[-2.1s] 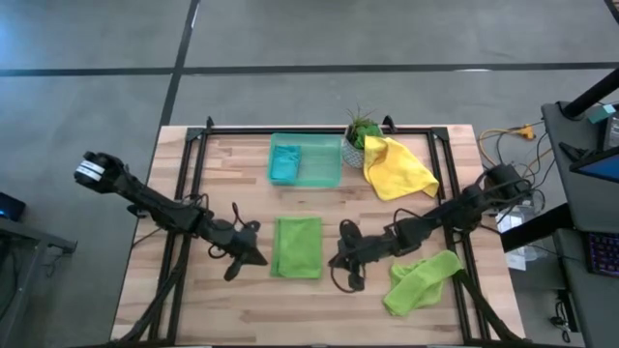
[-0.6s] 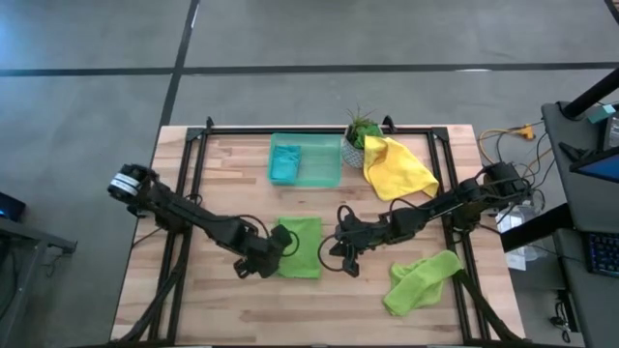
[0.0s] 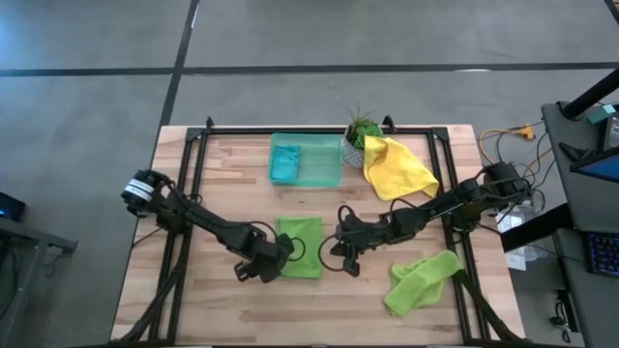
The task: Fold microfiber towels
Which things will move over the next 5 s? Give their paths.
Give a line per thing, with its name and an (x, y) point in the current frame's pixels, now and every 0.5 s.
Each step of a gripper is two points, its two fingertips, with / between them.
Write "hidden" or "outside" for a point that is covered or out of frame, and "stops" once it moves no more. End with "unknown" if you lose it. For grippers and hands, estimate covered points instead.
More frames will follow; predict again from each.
green microfiber towel: (297, 247) (297, 247) (297, 248) (294, 250) (294, 247) (295, 244) (296, 242) (297, 240) (300, 240) (304, 236) (303, 236)
robot's left gripper: (279, 263)/(265, 271) (282, 266)/(268, 274) (279, 268)/(265, 276) (272, 273)/(270, 274) (277, 268)/(277, 268) (279, 268)/(279, 268) (282, 266)/(282, 266) (283, 263)/(283, 263) (288, 259)/(288, 259) (295, 255)/(295, 255) (295, 253)/(295, 253)
robot's right gripper: (330, 252)/(331, 251) (331, 252)/(331, 251) (331, 252)/(331, 251) (331, 252)/(331, 251) (314, 248)/(314, 247) (309, 248)/(309, 247) (316, 242)/(317, 241) (313, 255)/(314, 254) (316, 269)/(316, 255) (324, 265)/(323, 250) (325, 251)/(325, 249)

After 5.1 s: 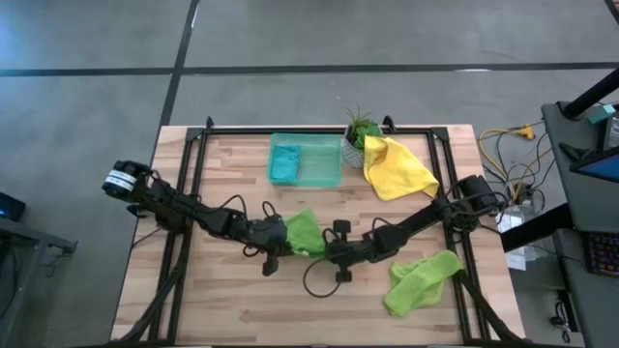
green microfiber towel: (303, 236) (303, 244) (304, 251) (304, 253) (305, 254) (306, 255) (304, 255) (304, 251) stops
robot's left gripper: (295, 253)/(295, 253) (286, 266)/(286, 266) (286, 273)/(282, 281) (298, 258)/(298, 259) (294, 266)/(294, 266) (291, 269)/(291, 269) (290, 258)/(290, 258) (288, 246)/(288, 246) (284, 256)/(284, 256) (285, 261)/(282, 269) (295, 261)/(293, 275)
robot's right gripper: (324, 252)/(324, 252) (325, 275)/(325, 275) (328, 275)/(328, 275) (328, 276)/(328, 276) (327, 276)/(327, 276) (327, 276)/(327, 276) (327, 271)/(327, 271) (323, 261)/(323, 261) stops

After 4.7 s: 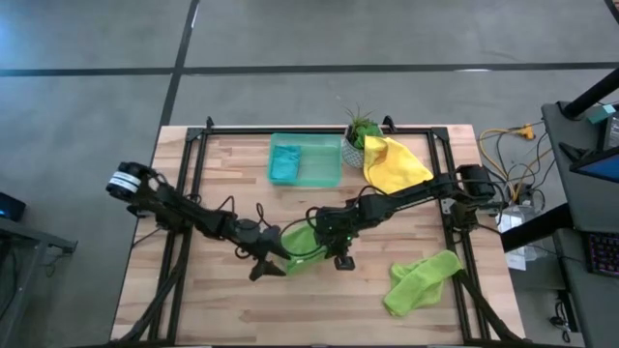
green microfiber towel: (305, 247) (306, 247) (303, 247) (291, 244) (280, 241) (276, 243) (276, 245) (276, 245) (275, 243) (276, 237) (276, 233)
robot's left gripper: (290, 260)/(286, 275) (295, 262)/(294, 275) (290, 266)/(290, 266) (277, 260)/(277, 260) (269, 255)/(269, 256) (266, 253)/(266, 253) (263, 256)/(263, 256) (266, 255)/(266, 255) (263, 244)/(263, 244) (264, 233)/(264, 233) (263, 224)/(263, 224)
robot's right gripper: (326, 257)/(326, 257) (324, 257)/(324, 257) (323, 257)/(323, 257) (311, 245)/(311, 245) (299, 238)/(299, 238) (300, 241)/(300, 240) (292, 235)/(292, 230) (290, 240)/(290, 240) (294, 244)/(294, 244) (293, 238)/(293, 238) (299, 231)/(299, 231)

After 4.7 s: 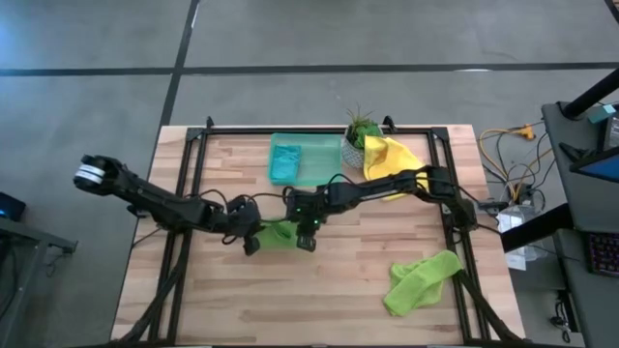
green microfiber towel: (277, 234) (276, 232) (276, 230) (276, 228) (274, 226) (276, 226) (275, 229) (280, 232) (289, 237) stops
robot's left gripper: (265, 227)/(265, 227) (263, 224)/(263, 224) (264, 224)/(264, 224) (261, 219)/(264, 226) (250, 211)/(256, 221) (267, 216)/(268, 216) (263, 222)/(263, 222) (255, 223)/(255, 223) (273, 255)/(273, 255) (264, 239)/(264, 240) (259, 250)/(259, 250)
robot's right gripper: (297, 235)/(297, 235) (287, 230)/(287, 230) (282, 217)/(282, 217) (285, 216)/(285, 216) (284, 204)/(284, 204) (286, 217)/(286, 217) (291, 205)/(291, 205) (303, 231)/(303, 231) (324, 239)/(324, 239) (302, 245)/(302, 245) (288, 253)/(288, 252)

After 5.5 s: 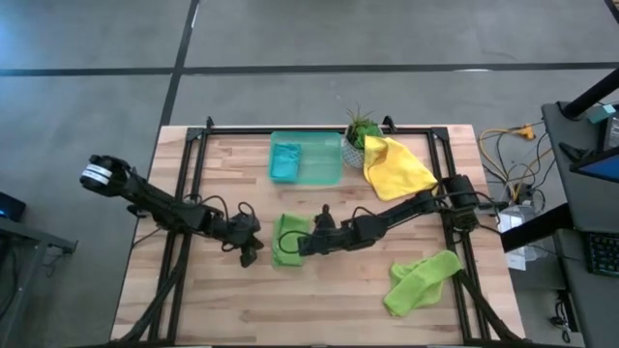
green microfiber towel: (289, 240) (289, 240) (295, 241) (295, 242) (292, 234) (291, 194) (294, 154) (282, 148) (280, 159) (285, 158) (286, 157)
robot's left gripper: (263, 247)/(263, 247) (269, 243)/(269, 243) (283, 246)/(283, 246) (283, 247)/(283, 247) (273, 242)/(273, 242) (260, 224)/(260, 224) (261, 225)/(261, 225) (266, 227)/(266, 227) (266, 231)/(266, 231) stops
robot's right gripper: (301, 245)/(309, 244) (300, 225)/(311, 226) (298, 224)/(308, 224) (299, 229)/(302, 228) (294, 226)/(294, 226) (293, 187)/(293, 187) (297, 146)/(297, 146) (285, 140)/(285, 140) (284, 153)/(284, 153) (290, 148)/(291, 148) (288, 154)/(291, 154)

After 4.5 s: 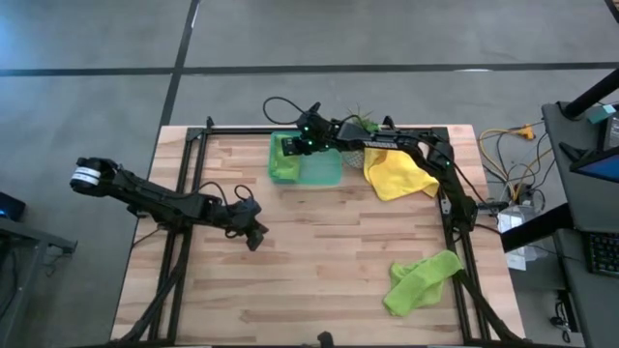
robot's left gripper: (268, 231)/(268, 231) (268, 234)/(268, 234) (268, 235)/(268, 235) (268, 235)/(268, 235) (267, 235)/(267, 235) (267, 236)/(267, 236) (267, 237)/(267, 237) (267, 237)/(267, 237) (268, 237)/(268, 237) (278, 216)/(278, 216) (296, 158)/(298, 160)
robot's right gripper: (290, 148)/(291, 148) (288, 154)/(291, 154) (285, 145)/(293, 142) (288, 146)/(289, 145) (298, 162)/(298, 162) (284, 168)/(284, 168) (292, 153)/(292, 153) (290, 167)/(290, 167) (285, 170)/(285, 170) (300, 144)/(300, 144) (336, 132)/(336, 132)

